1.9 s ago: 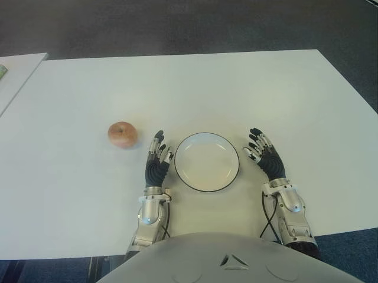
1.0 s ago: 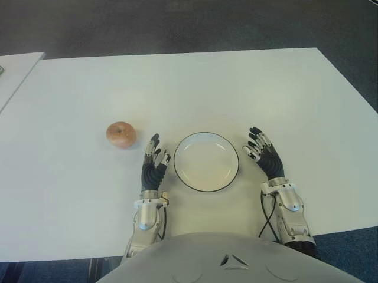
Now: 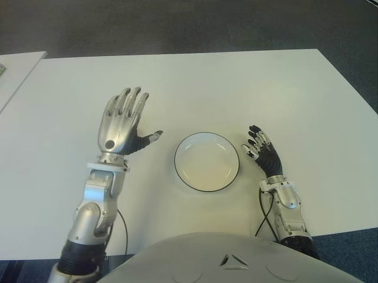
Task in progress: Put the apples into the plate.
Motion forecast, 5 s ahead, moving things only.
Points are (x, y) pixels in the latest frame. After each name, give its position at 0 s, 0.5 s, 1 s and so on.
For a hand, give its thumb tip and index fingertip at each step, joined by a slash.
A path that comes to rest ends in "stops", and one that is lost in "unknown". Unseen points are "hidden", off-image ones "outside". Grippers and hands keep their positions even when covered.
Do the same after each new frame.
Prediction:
red apple: hidden (122, 135) (122, 135) (122, 135) (122, 135) (124, 135) (124, 134) (124, 132) (123, 131) (122, 129) (119, 126)
left robot hand: (162, 131)/(147, 94) (154, 130)/(145, 92) (147, 132)/(141, 95) (146, 140)/(139, 107) (144, 146)/(137, 116) (144, 149)/(137, 120) (144, 149)/(137, 120) (143, 145)/(137, 117) (142, 142)/(136, 113) (141, 141)/(134, 110) (138, 137)/(128, 111)
right robot hand: (242, 146)/(250, 127) (241, 144)/(250, 126) (241, 143)/(249, 125) (242, 143)/(250, 124) (242, 142)/(250, 124) (242, 142)/(250, 123) (243, 142)/(251, 123) (245, 141)/(253, 123) (247, 141)/(255, 123) stops

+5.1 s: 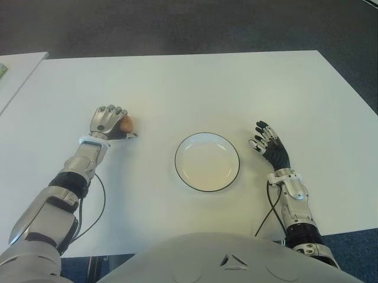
red apple: (119, 125) (117, 124) (115, 124) (116, 125) (124, 118) (144, 109) (184, 124) (211, 140) (217, 149) (212, 154) (209, 159)
left robot hand: (138, 136)/(126, 111) (136, 134)/(123, 111) (136, 133)/(120, 112) (138, 133)/(121, 113) (146, 127)/(129, 105) (167, 122)/(152, 94) (205, 142)/(195, 109) (230, 162)/(225, 124) (235, 172)/(231, 135) (229, 175)/(226, 142) (225, 180)/(223, 147)

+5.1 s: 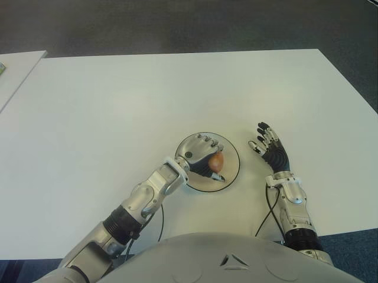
left robot hand: (224, 180)/(223, 149) (223, 179)/(221, 148) (222, 179)/(221, 147) (221, 178)/(223, 143) (220, 177)/(224, 139) (222, 175)/(226, 136) (223, 174)/(227, 134) (223, 173)/(227, 134) (223, 173)/(227, 134) (212, 157)/(209, 121) (182, 141)/(170, 116)

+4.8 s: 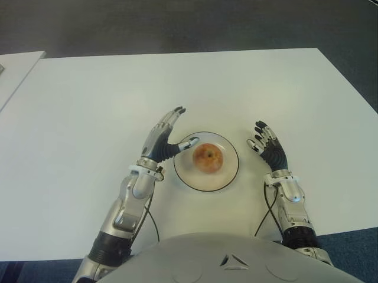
left robot hand: (198, 139)/(185, 110) (158, 143)/(146, 127) (160, 142)/(151, 126) (162, 143)/(154, 128) (166, 148)/(156, 134) (168, 150)/(155, 137) (166, 148)/(152, 137) (162, 147)/(151, 135) (158, 147)/(151, 135) (164, 149)/(152, 135) (171, 153)/(155, 136)
right robot hand: (247, 140)/(256, 123) (247, 142)/(256, 124) (246, 144)/(254, 125) (244, 146)/(251, 127) (240, 148)/(247, 128) (236, 146)/(243, 128) (235, 140)/(241, 125) (235, 136)/(240, 121) (235, 131)/(240, 117) (234, 132)/(241, 116) (232, 134)/(240, 116)

